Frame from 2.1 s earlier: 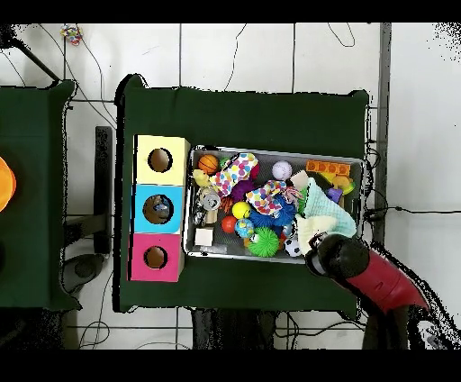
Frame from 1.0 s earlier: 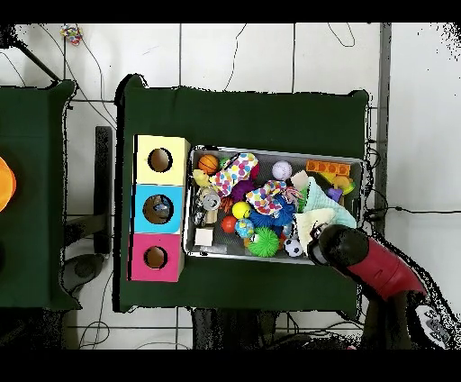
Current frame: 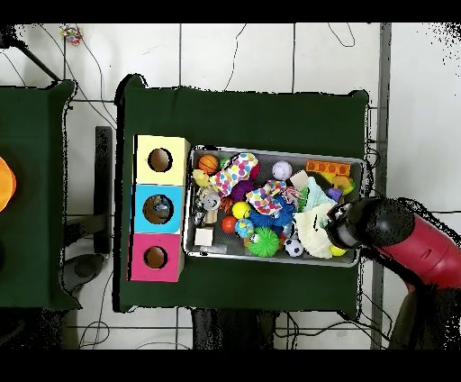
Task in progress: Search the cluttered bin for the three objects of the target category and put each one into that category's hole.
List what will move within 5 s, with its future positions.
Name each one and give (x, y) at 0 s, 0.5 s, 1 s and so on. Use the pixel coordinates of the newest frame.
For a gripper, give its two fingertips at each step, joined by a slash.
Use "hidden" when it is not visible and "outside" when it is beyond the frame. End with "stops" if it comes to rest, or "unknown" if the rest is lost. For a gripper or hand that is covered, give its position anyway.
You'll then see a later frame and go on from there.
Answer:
gripper: (340, 220)/(350, 232) (339, 209)/(350, 221) (317, 193)/(328, 204) (293, 166)/(305, 177) (293, 154)/(304, 165) (291, 153)/(302, 165) (272, 162)/(282, 174) (280, 161)/(289, 173) (288, 160)/(296, 172) (283, 175)/(291, 186) (280, 174)/(288, 186)

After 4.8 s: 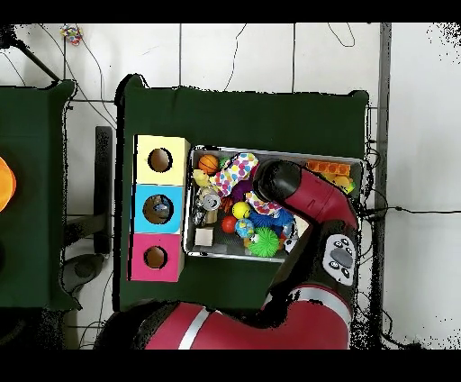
gripper: (281, 175)/(289, 186) (279, 174)/(287, 186) (275, 179)/(275, 179) (286, 181)/(286, 181) (296, 178)/(303, 188) (293, 172)/(301, 184) (290, 180)/(298, 192) (286, 192)/(293, 204) (267, 192)/(274, 203) (259, 182)/(262, 188) (262, 185)/(262, 185)

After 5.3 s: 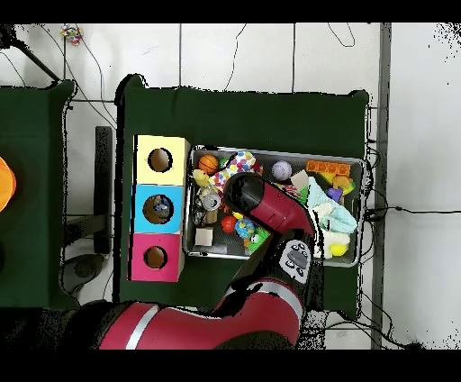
mint green cloth: (330, 207) hidden hidden (336, 218) stops
small polka-dot cloth: hidden hidden hidden (302, 188) (302, 187) (300, 185) (295, 181) (286, 176) (274, 177) stops
large polka-dot cloth: (233, 172) (237, 173) (242, 174) stops
white baseball: (282, 170) (287, 170) (296, 171) (302, 172) (301, 172) (300, 172) (300, 172) (299, 172) (299, 172) (299, 172) hidden
multicoloured rope toy: (290, 194) hidden hidden (308, 205) stops
gripper: (261, 185)/(261, 185) (271, 185)/(271, 185) (316, 188)/(316, 188) (322, 190)/(322, 190) (321, 188)/(323, 190) (319, 183)/(327, 194) (316, 179)/(324, 190) (317, 175)/(326, 187) (326, 168)/(335, 181) (319, 169)/(329, 181) (309, 171)/(318, 183)

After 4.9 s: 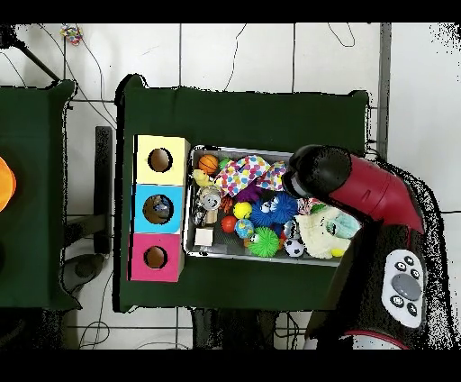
gripper: (310, 171)/(320, 183) (307, 167)/(317, 178) (299, 153)/(310, 164) (291, 146)/(302, 157) (285, 141)/(296, 152) (271, 137)/(283, 147) (252, 131)/(263, 143) (250, 126)/(260, 139) (268, 121)/(277, 133) (283, 143)/(290, 155) (276, 156)/(283, 168)

